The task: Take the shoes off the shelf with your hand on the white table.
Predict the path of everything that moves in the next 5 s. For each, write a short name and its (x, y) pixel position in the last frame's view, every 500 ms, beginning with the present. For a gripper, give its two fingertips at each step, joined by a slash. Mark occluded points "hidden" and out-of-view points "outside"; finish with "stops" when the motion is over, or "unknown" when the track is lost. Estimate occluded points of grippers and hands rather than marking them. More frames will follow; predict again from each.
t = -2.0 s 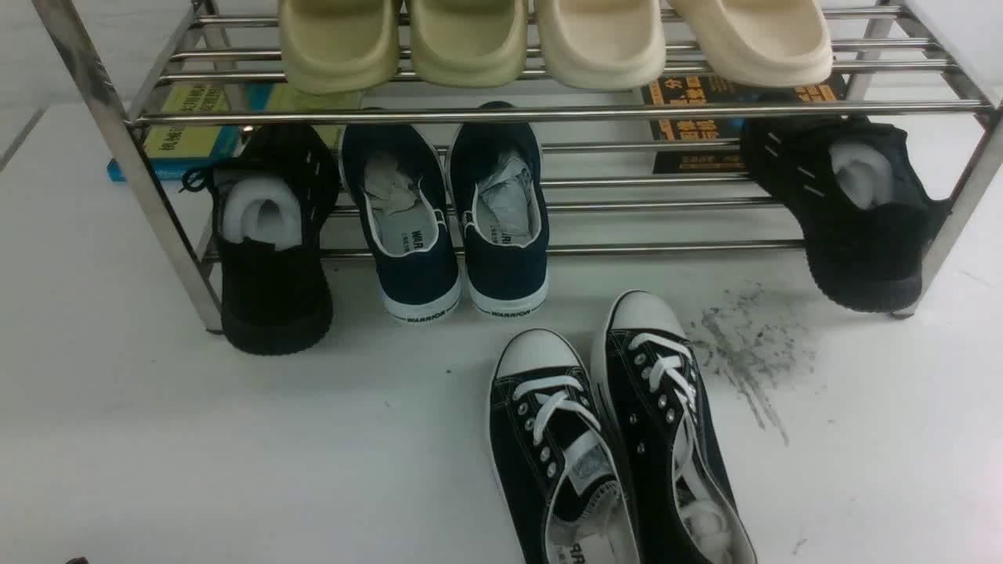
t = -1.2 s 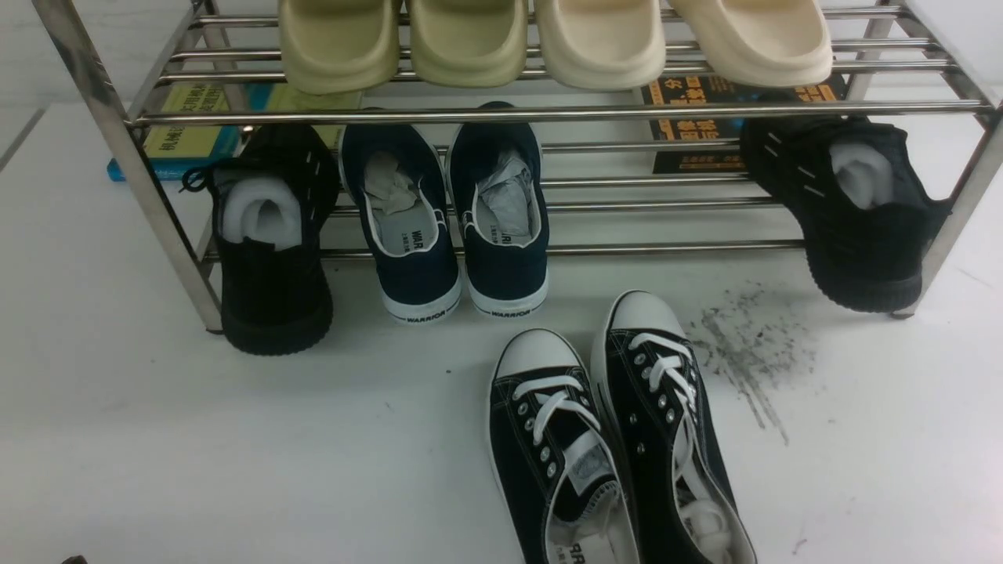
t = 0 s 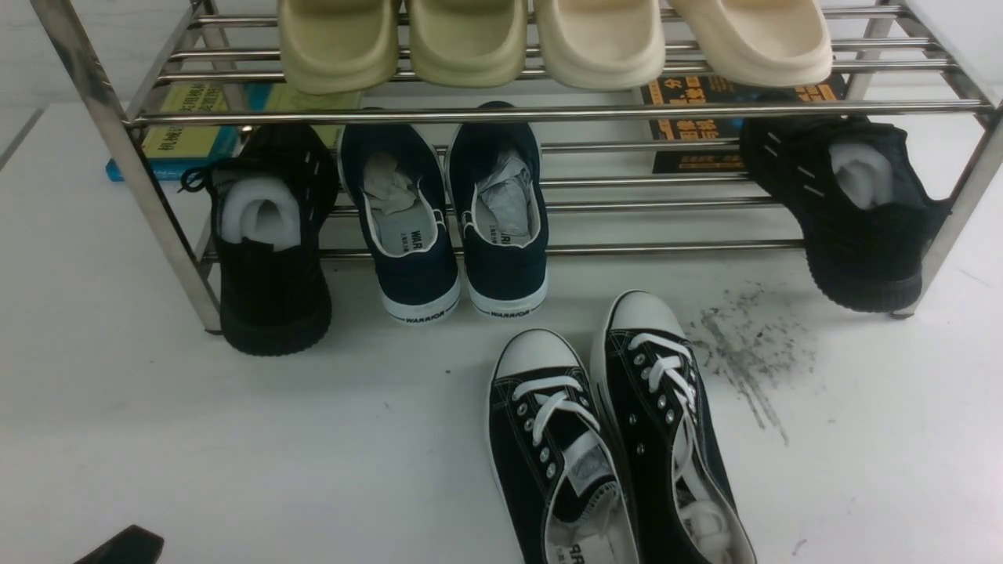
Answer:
navy canvas slip-on shoe: (500, 213) (500, 213) (500, 213) (500, 213) (500, 213) (500, 213) (515, 218) (592, 240) (475, 340) (357, 441) (287, 488)
robot's left gripper: outside/(141, 546) (49, 534)/(56, 526) (159, 360)/(174, 355) (384, 244)/(422, 235) (464, 200)/(509, 192) (465, 230)/(507, 226) (476, 233)/(507, 231) (549, 234)/(556, 232) (540, 284)/(548, 283) (270, 536)/(279, 534) outside

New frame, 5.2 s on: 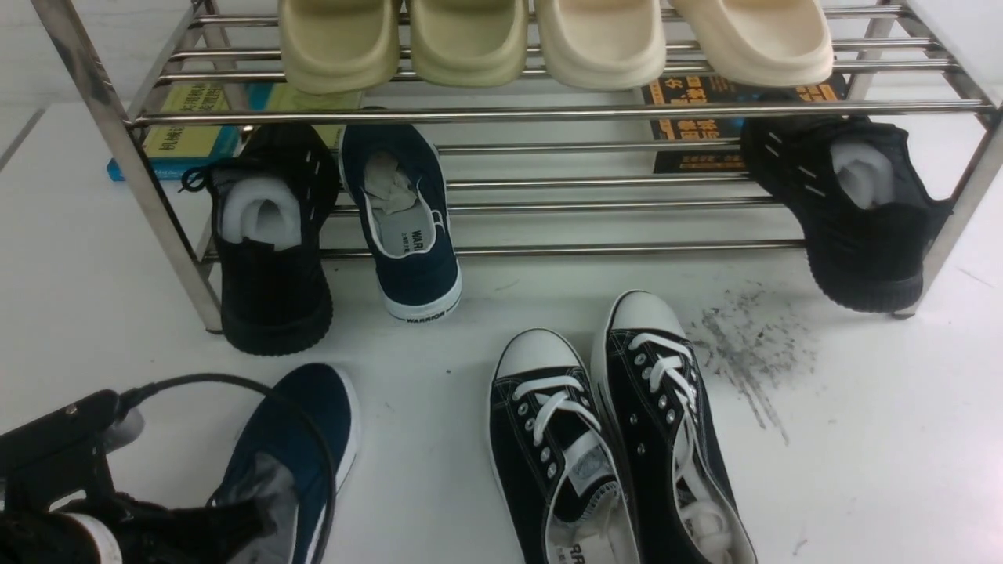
navy canvas slip-on shoe: (403, 218) (403, 218) (403, 218) (403, 218) (403, 216) (403, 215) (405, 216) (406, 218) (491, 245) (460, 317) (424, 411)
robot's left gripper: outside (213, 557)/(221, 553) (189, 479)/(248, 446) (241, 241)/(302, 214) (375, 262)/(425, 249) (347, 237)/(407, 220) (364, 238)/(424, 218) (384, 251)/(399, 247) (453, 231)/(457, 230) (396, 348)/(401, 349) (349, 438)/(353, 436)

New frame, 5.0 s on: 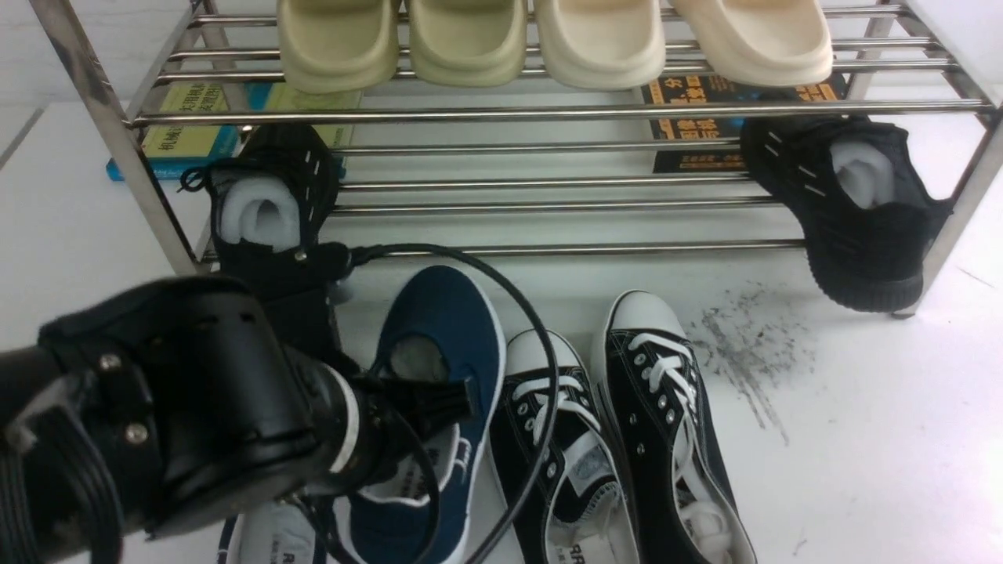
navy canvas slip-on shoe: (422, 417) (396, 410) (404, 425) (412, 439) (414, 443) (414, 444) (413, 445) (409, 445) stops
robot's left gripper: (363, 442)/(368, 441) (355, 441)/(359, 439) (364, 480)/(368, 478) (365, 506)/(389, 498) (342, 411)/(402, 395) (324, 360)/(324, 360) (383, 360)/(383, 360) (436, 378)/(437, 378) (392, 298)/(393, 298) (77, 344)/(78, 344) outside

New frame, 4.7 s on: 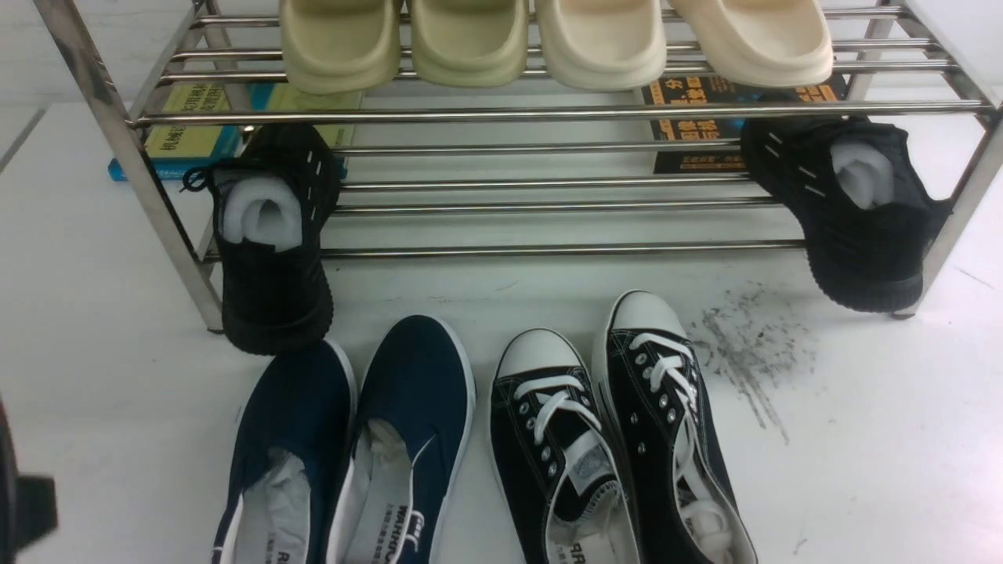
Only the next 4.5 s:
robot's left gripper: (30, 496)/(30, 496) (258, 553)/(261, 553) (237, 527)/(241, 527) outside outside outside outside stops

